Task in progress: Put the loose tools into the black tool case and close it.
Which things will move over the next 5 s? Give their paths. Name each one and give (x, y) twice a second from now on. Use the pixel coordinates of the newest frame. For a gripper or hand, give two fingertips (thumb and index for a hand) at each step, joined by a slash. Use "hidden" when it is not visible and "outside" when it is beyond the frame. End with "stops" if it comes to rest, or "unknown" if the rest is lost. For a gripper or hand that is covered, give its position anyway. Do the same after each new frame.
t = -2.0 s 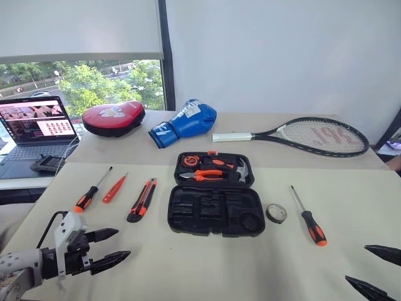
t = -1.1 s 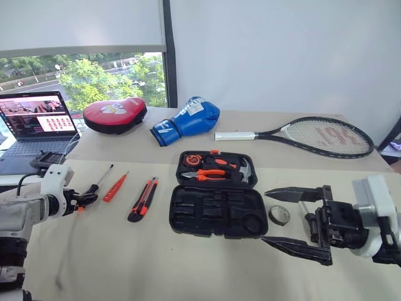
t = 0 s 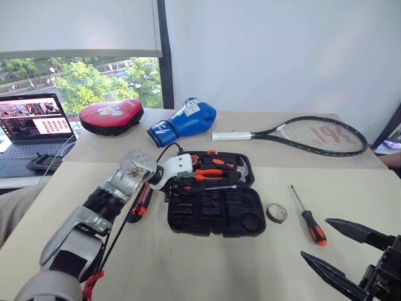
black and orange screwdriver: (311, 221) (311, 221) (311, 221) (311, 221) (311, 221) (313, 220) (316, 219) (298, 198) (270, 199) (242, 200) (225, 200)
left gripper: (195, 186)/(197, 191) (197, 189)/(198, 194) (198, 191)/(199, 195) (198, 192)/(200, 195) (198, 193)/(200, 196) (203, 192)/(207, 204) (211, 191)/(217, 214) (211, 183)/(220, 214) (190, 182)/(200, 211) (169, 182)/(179, 209) (158, 182)/(169, 207)
right gripper: (325, 219)/(301, 252) (321, 218)/(296, 251) (318, 213)/(293, 245) (316, 209)/(291, 236) (315, 204)/(289, 228) (318, 208)/(297, 225) (321, 214)/(307, 225) (305, 201)/(298, 207) (278, 200)/(273, 206) (252, 199)/(248, 205) (232, 195)/(231, 203)

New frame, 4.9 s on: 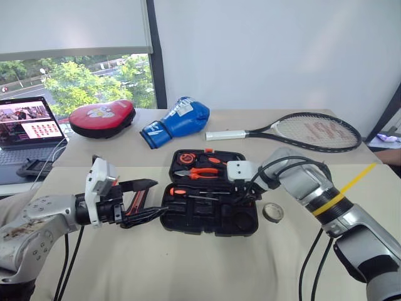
orange voltage tester pen: (110, 190) (110, 190) (110, 190) (110, 190) (118, 192) (160, 195) (201, 198) (199, 202) stops
left gripper: (158, 182)/(169, 208) (159, 180)/(170, 204) (156, 182)/(167, 206) (121, 179)/(136, 190) (115, 190)/(122, 191) (152, 192)/(157, 196) (189, 194)/(192, 201) (188, 198)/(191, 205) (187, 195)/(190, 205) (193, 193)/(195, 201) (200, 191)/(201, 196)
right gripper: (234, 198)/(232, 204) (223, 184)/(224, 201) (224, 202)/(222, 206) (227, 179)/(224, 192) (253, 186)/(246, 220) (273, 199)/(260, 232) (292, 211)/(274, 245) (295, 214)/(276, 248) (296, 215)/(276, 249) (295, 213)/(275, 247) (293, 210)/(274, 245)
human hand on the right: outside outside outside (370, 134)/(359, 133) (352, 133)/(338, 133) outside outside outside outside outside outside

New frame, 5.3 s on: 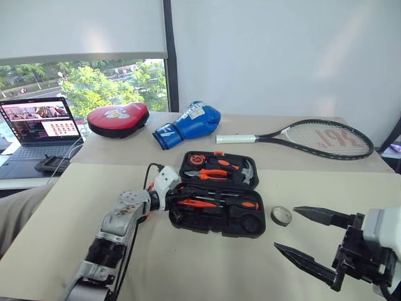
orange and black utility knife: (142, 203) (146, 202) (173, 207) (205, 213) (202, 219) stops
roll of electrical tape: (279, 215) (279, 215) (279, 215) (279, 215) (279, 215) (279, 215) (280, 215) (280, 216) (280, 217) (267, 220) (252, 225)
left gripper: (204, 190)/(206, 193) (152, 197)/(165, 197) (166, 207)/(176, 211) (194, 211)/(197, 221) (199, 201)/(200, 214) (203, 200)/(203, 209) (201, 208)/(202, 216) (202, 202)/(206, 224) (203, 196)/(209, 231) (195, 197)/(203, 228) (186, 196)/(197, 224)
right gripper: (293, 209)/(274, 243) (286, 203)/(271, 238) (288, 206)/(273, 241) (293, 211)/(276, 246) (294, 211)/(276, 246) (294, 211)/(276, 246) (294, 211)/(276, 243) (291, 210)/(275, 235) (289, 209)/(274, 226) (272, 216)/(262, 230) (257, 220)/(249, 233)

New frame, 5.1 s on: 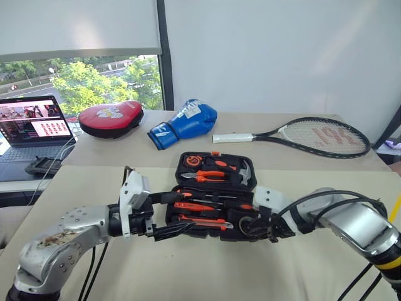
black and orange screwdriver: (229, 204) (228, 204) (226, 204) (225, 204) (225, 213) (225, 224) hidden hidden hidden hidden hidden
orange voltage tester pen: (195, 207) (194, 207) (193, 207) (192, 206) (189, 211) (185, 217) hidden hidden hidden hidden hidden
orange and black utility knife: (202, 222) (201, 222) (200, 222) (198, 222) (193, 228) (188, 236) hidden hidden hidden hidden hidden
roll of electrical tape: (249, 226) (248, 225) (247, 225) (246, 224) (242, 235) (237, 248) hidden hidden hidden hidden hidden
black tool case: (216, 198) (214, 198) (213, 198) (212, 198) (210, 208) (207, 221) (203, 227) (194, 214) (195, 198) (196, 191) (196, 191)
left gripper: (185, 196)/(195, 223) (183, 189)/(191, 209) (183, 178)/(187, 190) (182, 167)/(182, 172) (165, 175)/(169, 183) (141, 184)/(150, 198) (138, 194)/(144, 203) (146, 203)/(147, 208) (154, 194)/(160, 216) (159, 189)/(173, 218) (161, 191)/(179, 221)
right gripper: (254, 221)/(247, 233) (251, 206)/(246, 218) (249, 189)/(246, 197) (246, 171)/(246, 175) (258, 191)/(255, 201) (272, 216)/(265, 234) (258, 245)/(253, 259) (230, 242)/(228, 246) (241, 203)/(237, 211) (230, 199)/(223, 208) (218, 207)/(209, 216)

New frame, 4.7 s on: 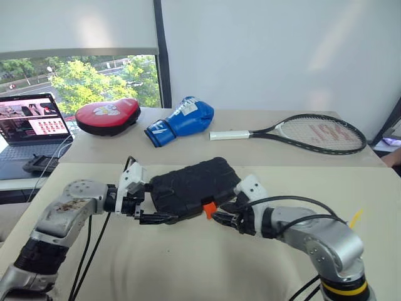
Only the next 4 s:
black tool case: (196, 191) (196, 191) (196, 191) (195, 190) (194, 190) (193, 190) (191, 189) (190, 188) (187, 187)
left gripper: (159, 188)/(179, 218) (162, 193)/(179, 223) (163, 193)/(180, 223) (164, 194)/(181, 223) (165, 195)/(182, 224) (166, 195)/(183, 224) stops
right gripper: (220, 206)/(211, 215) (217, 208)/(207, 216) (215, 202)/(199, 219) (219, 205)/(204, 221) (223, 209)/(209, 223) (223, 212)/(213, 221) (216, 208)/(208, 215) (209, 205)/(204, 209) (205, 201)/(201, 204)

